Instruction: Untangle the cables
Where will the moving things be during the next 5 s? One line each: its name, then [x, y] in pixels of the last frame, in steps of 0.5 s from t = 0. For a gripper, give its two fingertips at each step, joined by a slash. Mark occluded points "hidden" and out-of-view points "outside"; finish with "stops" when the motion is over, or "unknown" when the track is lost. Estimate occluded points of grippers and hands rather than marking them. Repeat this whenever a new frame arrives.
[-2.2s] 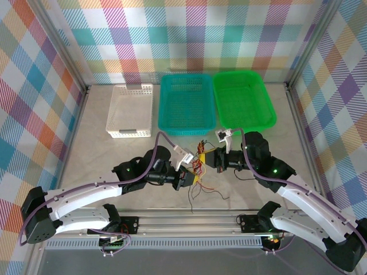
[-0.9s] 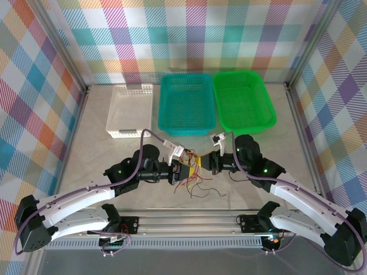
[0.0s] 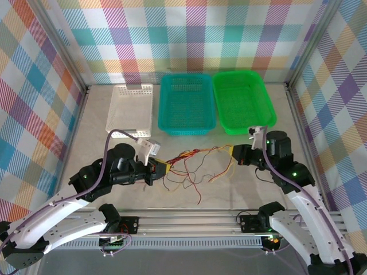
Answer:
yellow cable: [217, 155] [243, 148] [256, 136] [257, 119] [255, 110] [252, 106] [249, 102] [245, 98] [240, 95] [236, 99] [230, 105]
yellow cable: [179, 168] [165, 170] [160, 174] [163, 171] [167, 167] [168, 166] [168, 166] [169, 166] [169, 167] [174, 164] [179, 162]
red cable: [202, 160] [196, 149] [185, 146] [186, 146] [191, 146] [193, 146] [193, 146] [193, 147] [194, 148] [198, 144] [202, 140]
red cable: [186, 171] [169, 167] [163, 164] [169, 161] [173, 160] [173, 160] [173, 161] [174, 161] [174, 162] [179, 158] [186, 152]
red cable: [171, 162] [159, 162] [152, 162] [158, 158] [162, 155] [162, 155] [163, 155] [163, 156] [164, 156] [169, 152] [175, 148]
black cable: [189, 171] [168, 179] [158, 183] [162, 181] [164, 181] [165, 182] [165, 182] [165, 182] [166, 182] [171, 179] [177, 174]
black cable: [178, 172] [165, 174] [159, 175] [166, 171] [169, 170] [169, 170] [170, 170] [170, 170] [171, 171] [176, 166] [182, 161]
robot's left gripper: [168, 165]/[168, 165] [157, 168]/[157, 168] [146, 160]/[146, 160] [160, 154]/[160, 154] [163, 155]/[163, 155] [163, 155]/[163, 155] [164, 155]/[164, 155] [164, 155]/[164, 155] [165, 155]/[165, 155] [172, 149]/[172, 149] [180, 143]/[180, 143]
robot's right gripper: [232, 148]/[232, 148] [256, 148]/[257, 148] [279, 144]/[279, 144] [276, 126]/[276, 127] [272, 108]/[272, 108] [265, 96]/[265, 97] [256, 90]/[257, 90] [258, 74]/[259, 74] [245, 95]/[250, 98] [249, 80]/[260, 86] [241, 99]/[252, 105]

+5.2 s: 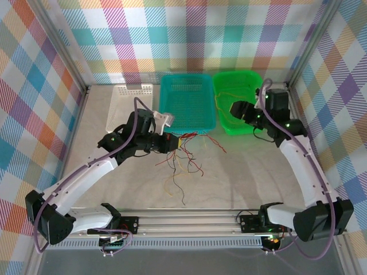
yellow cable: [182, 160] [183, 159] [184, 159] [187, 157] [189, 156] [189, 156] [193, 155] [193, 147] [203, 139] [226, 130] [248, 126]
red cable: [188, 150] [191, 148] [192, 149] [193, 150] [192, 151] [192, 152] [194, 151] [181, 150] [170, 149] [166, 151] [166, 152]
red cable: [177, 146] [179, 145] [180, 144] [181, 144] [179, 145] [179, 145] [181, 147] [172, 143] [163, 142] [159, 143] [159, 144]
black cable: [179, 172] [182, 172] [184, 171] [183, 171] [182, 172] [182, 172] [184, 172] [174, 171] [162, 168] [158, 168] [159, 169]
black cable: [184, 159] [187, 157] [188, 156] [187, 155] [187, 155] [187, 156] [189, 156] [177, 155] [166, 156] [162, 158] [163, 158]
robot's left gripper: [180, 142]/[180, 142] [182, 140]/[182, 140] [184, 141]/[184, 141] [183, 142]/[183, 142] [182, 143]/[182, 143] [182, 144]/[182, 144] [183, 145]/[183, 145] [174, 144]/[174, 144] [152, 140]/[152, 140] [150, 145]/[150, 145] [151, 147]/[151, 147]
robot's right gripper: [232, 108]/[243, 113] [204, 147]/[213, 146] [192, 150]/[199, 148] [199, 145]/[199, 145] [207, 150]/[216, 149] [203, 148]/[214, 147] [201, 138]/[211, 136] [221, 136]/[222, 136] [258, 139]/[259, 139] [290, 123]/[290, 123] [312, 108]/[313, 108]

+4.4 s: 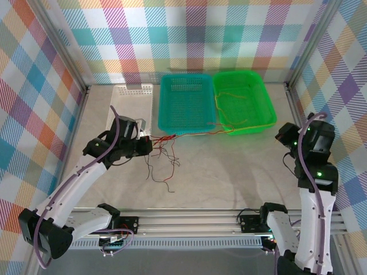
yellow cable: [222, 131] [241, 126] [275, 127] [280, 138] [266, 124] [256, 107] [246, 89] [243, 84] [249, 84] [249, 85] [240, 94]
red cable: [204, 131] [200, 132] [194, 140] [192, 149] [192, 148] [193, 148] [195, 147] stops
red cable: [166, 151] [166, 152] [165, 154] [161, 157] [161, 159] [163, 159] [166, 159] stops
red cable: [159, 143] [159, 144] [159, 146] [154, 151] [149, 156] [152, 155] [154, 155] stops
black cable: [162, 158] [163, 158] [161, 161] [158, 165] [157, 167] [160, 167] [162, 167] stops
robot's left gripper: [150, 146]/[150, 146] [151, 147]/[151, 147] [152, 149]/[152, 149] [152, 153]/[152, 153] [153, 153]/[153, 153] [157, 153]/[157, 153] [159, 153]/[159, 153] stops
robot's right gripper: [285, 126]/[286, 126] [308, 109]/[309, 110] [335, 105]/[336, 105] [336, 87]/[336, 88] [299, 62]/[299, 62] [288, 31]/[288, 32] [275, 27]/[275, 28] [278, 25]/[278, 26] [285, 9]/[286, 10] [277, 18]/[278, 18] [260, 52]/[260, 52]

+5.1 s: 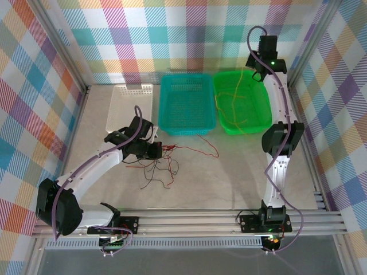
yellow cable: [238, 96] [237, 105] [239, 109] [239, 109] [239, 109] [239, 109] [239, 107] [241, 102] [241, 107] stops
red cable: [197, 148] [198, 148] [198, 148] [198, 148] [198, 148] [198, 148] [198, 148] [199, 149] [202, 151] [205, 152] [206, 149]
red cable: [168, 160] [168, 160] [168, 160] [169, 160] [169, 160] [169, 160] [169, 160] [170, 161] [176, 162] [180, 163] [184, 160]
red cable: [155, 156] [155, 156] [155, 156] [156, 156] [156, 156] [156, 156] [156, 156] [157, 157] [164, 158] [168, 159] [171, 157]
black cable: [163, 167] [163, 167] [163, 167] [163, 167] [163, 167] [163, 167] [163, 167] [165, 168] [173, 169] [177, 169] [180, 167]
robot's left gripper: [161, 154]/[161, 154] [161, 155]/[161, 155] [161, 155]/[161, 155] [162, 155]/[162, 155] [162, 155]/[162, 155] [162, 155]/[162, 155] [162, 155]/[162, 155] [164, 155]/[164, 155] [169, 156]/[169, 156] [172, 155]/[172, 155] [177, 153]/[177, 153]
robot's right gripper: [256, 58]/[257, 59] [247, 84]/[248, 85] [240, 88]/[252, 92] [242, 129]/[257, 133] [242, 136]/[256, 140] [244, 135]/[252, 136] [245, 133]/[245, 133] [242, 97]/[243, 97] [238, 103]/[250, 106] [218, 123]/[230, 125] [202, 156]/[212, 153]

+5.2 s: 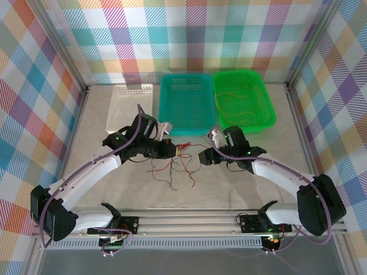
red cable: [206, 148] [206, 150] [207, 153] [218, 148] [226, 129] [207, 106] [194, 100] [189, 106] [189, 110] stops
red cable: [185, 159] [185, 162] [185, 162] [178, 159] [169, 159] [175, 160] [177, 160] [177, 160] [177, 160] [180, 160] [186, 159]
red cable: [172, 156] [171, 158] [172, 157] [166, 154] [157, 152] [162, 156] [164, 157] [164, 156] [164, 156] [168, 156] [174, 155]
black cable: [165, 171] [165, 172] [165, 172] [164, 172] [163, 173] [168, 176] [169, 177] [169, 177] [169, 177] [170, 177] [173, 176]
black cable: [182, 166] [181, 167] [181, 167] [173, 166] [163, 165] [170, 167] [173, 168] [173, 167] [173, 167] [176, 167] [181, 167]
robot's left gripper: [177, 153]/[177, 153] [176, 155]/[176, 155] [176, 155]/[176, 155] [171, 157]/[171, 157] [154, 156]/[154, 156] [162, 156]/[162, 156] [162, 158]/[162, 158] [162, 157]/[162, 157] [163, 157]/[163, 157] [163, 158]/[163, 158] [170, 156]/[170, 156]
robot's right gripper: [198, 156]/[206, 153] [200, 153]/[210, 148] [199, 157]/[209, 151] [209, 151]/[210, 151] [240, 139]/[241, 139] [211, 109]/[212, 109] [191, 96]/[192, 96] [187, 108]/[188, 108] [187, 112]/[192, 112] [190, 98]/[202, 99] [191, 151]/[200, 147]

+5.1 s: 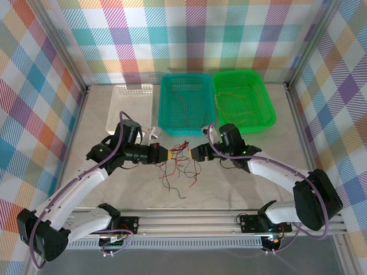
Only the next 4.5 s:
red cable: [187, 159] [190, 156] [194, 154] [238, 139] [256, 128] [224, 114] [193, 99] [187, 100] [188, 104] [190, 106]
red cable: [175, 155] [175, 154] [175, 152] [162, 154] [157, 156] [160, 156] [162, 156] stops
black cable: [173, 176] [174, 174] [174, 171] [174, 163] [151, 168] [154, 168] [157, 169] stops
black cable: [182, 167] [183, 164] [183, 160] [170, 156] [161, 155] [163, 157] [166, 158] stops
robot's left gripper: [171, 156]/[171, 156] [173, 155]/[173, 155] [168, 153]/[168, 153] [152, 155]/[152, 155] [150, 158]/[150, 158] [155, 159]/[155, 159] stops
robot's right gripper: [190, 152]/[198, 149] [181, 152]/[187, 148] [197, 144]/[198, 143] [245, 141]/[246, 142] [268, 133]/[269, 134] [234, 110]/[235, 110] [205, 99]/[206, 99] [200, 103]/[201, 103] [204, 108]/[204, 108] [200, 107]/[208, 107]

